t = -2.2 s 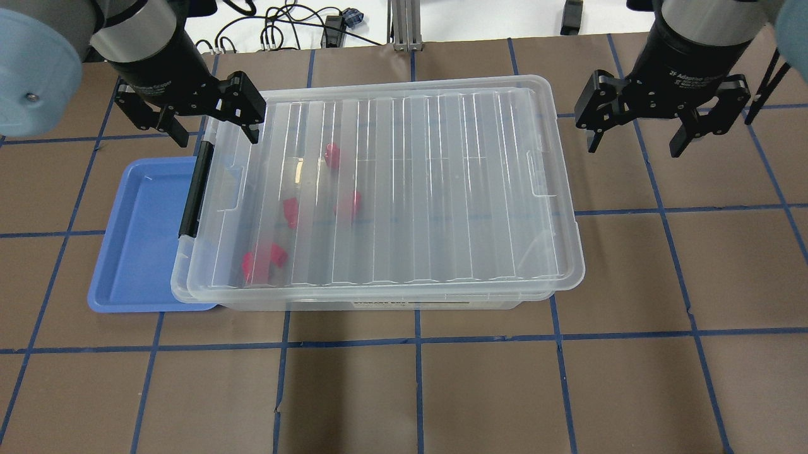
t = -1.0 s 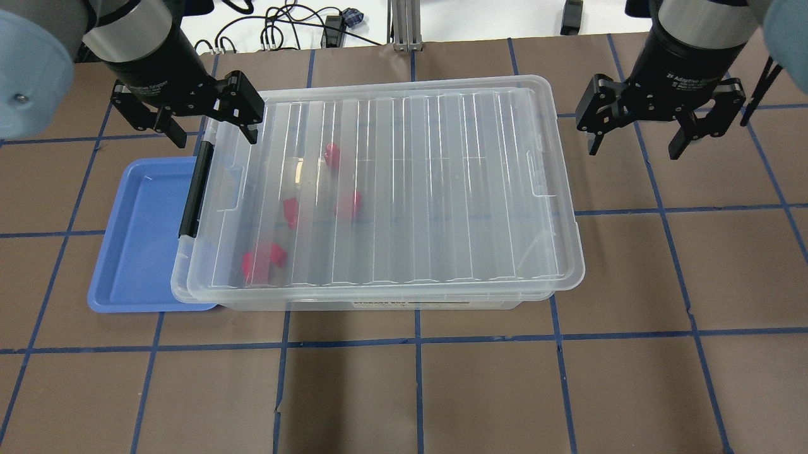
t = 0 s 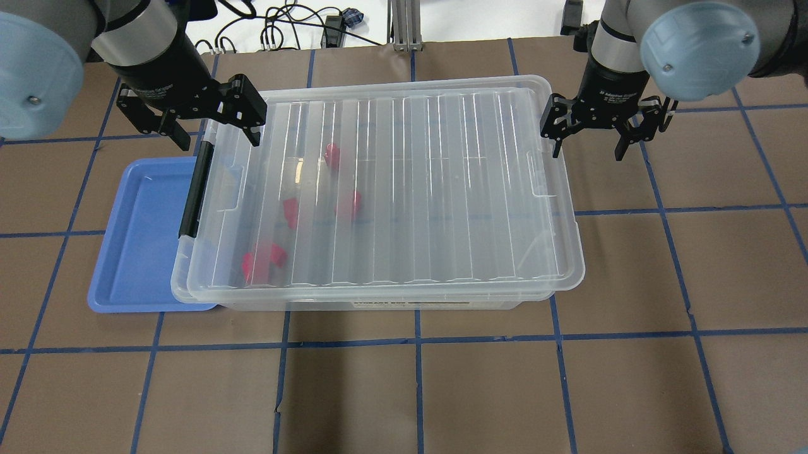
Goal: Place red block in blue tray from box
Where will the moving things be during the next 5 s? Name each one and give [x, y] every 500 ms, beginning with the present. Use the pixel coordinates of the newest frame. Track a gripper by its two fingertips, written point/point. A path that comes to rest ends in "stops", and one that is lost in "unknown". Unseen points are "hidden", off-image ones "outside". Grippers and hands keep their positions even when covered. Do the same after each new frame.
clear plastic box lid: [384, 187] [384, 187] [386, 186] [400, 185] [427, 184] [463, 183] [489, 183] [514, 182] stops
robot's left gripper: [191, 145]/[255, 140] [191, 144]/[255, 140] [192, 144]/[256, 139] [199, 143]/[262, 136] [201, 141]/[263, 134] [211, 145]/[271, 140] [236, 145]/[291, 142] [249, 166]/[300, 165] [257, 185]/[305, 183] [260, 202]/[306, 197] [266, 215]/[310, 209]
robot's right gripper: [557, 153]/[615, 156] [553, 160]/[609, 162] [552, 165]/[607, 167] [563, 162]/[618, 161] [597, 157]/[653, 154] [631, 155]/[687, 149] [664, 155]/[720, 146] [680, 156]/[734, 147] [682, 155]/[737, 146] [689, 141]/[746, 132] [718, 119]/[787, 107]

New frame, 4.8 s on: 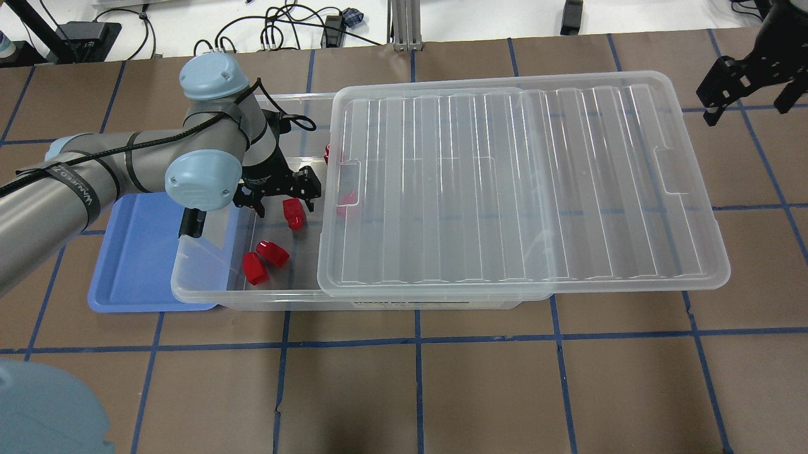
red block: [293, 213] [293, 213] [292, 211] [282, 183] [265, 160] [226, 171] [183, 187] [162, 201] [182, 208] stops
robot's left gripper: [264, 212]/[309, 206] [270, 216]/[313, 210] [281, 216]/[307, 213] [278, 188]/[295, 186] [250, 158]/[269, 157] [157, 160]/[175, 160] [137, 186]/[152, 188] [155, 202]/[169, 205] [138, 196]/[170, 203] [116, 184]/[158, 190] [123, 168]/[172, 171]
robot's right gripper: [709, 121]/[774, 110] [710, 123]/[783, 109] [680, 129]/[752, 116] [678, 131]/[749, 117] [679, 132]/[750, 119] [680, 132]/[751, 119] [689, 131]/[760, 121] [702, 129]/[765, 121] [724, 145]/[784, 138] [713, 166]/[770, 160] [700, 171]/[756, 165]

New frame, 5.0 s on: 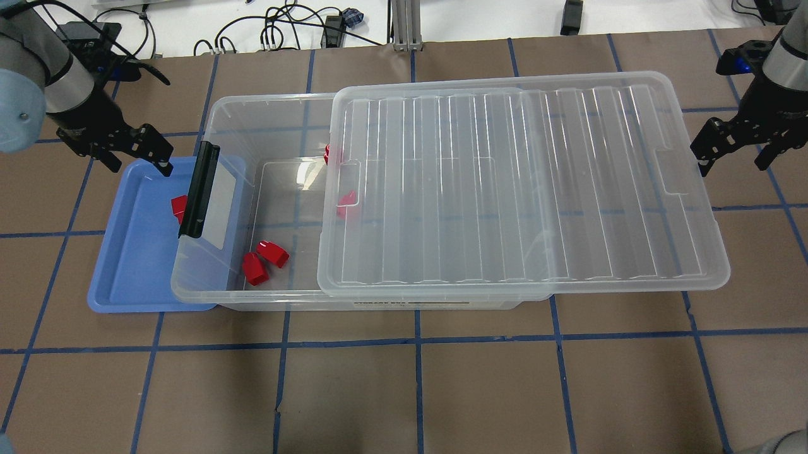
clear plastic box lid: [519, 182] [504, 180] [473, 181] [442, 183] [413, 185] [389, 187] [380, 187] stops
robot's left gripper: [122, 168]/[171, 171] [162, 161]/[218, 160] [172, 163]/[234, 161] [163, 165]/[228, 163] [164, 165]/[230, 163] [173, 147]/[239, 146] [179, 139]/[245, 137] [183, 137]/[249, 135] [184, 136]/[251, 133] stops
robot's right gripper: [701, 171]/[756, 165] [683, 166]/[737, 163] [653, 162]/[707, 161] [612, 161]/[666, 162] [581, 160]/[633, 164] [562, 163]/[614, 168] [570, 138]/[625, 143] [595, 130]/[663, 135] [602, 151]/[674, 156] stops

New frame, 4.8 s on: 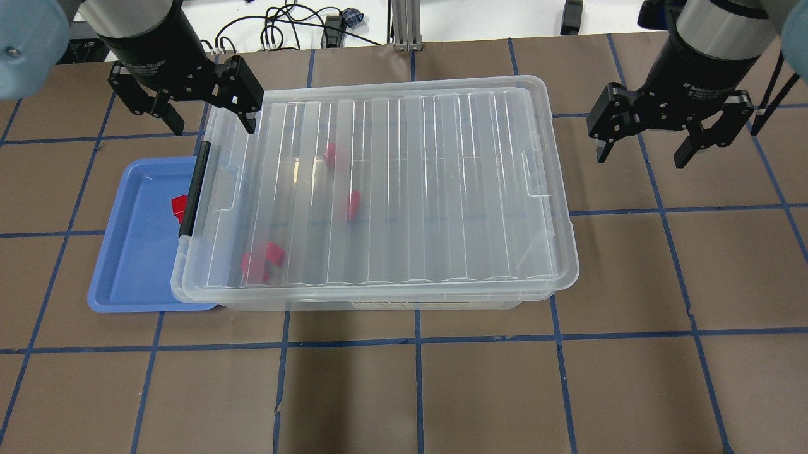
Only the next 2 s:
robot's right gripper: [602, 157]/[673, 163] [601, 153]/[673, 159] [598, 149]/[669, 156] [585, 150]/[656, 157] [587, 147]/[658, 155]

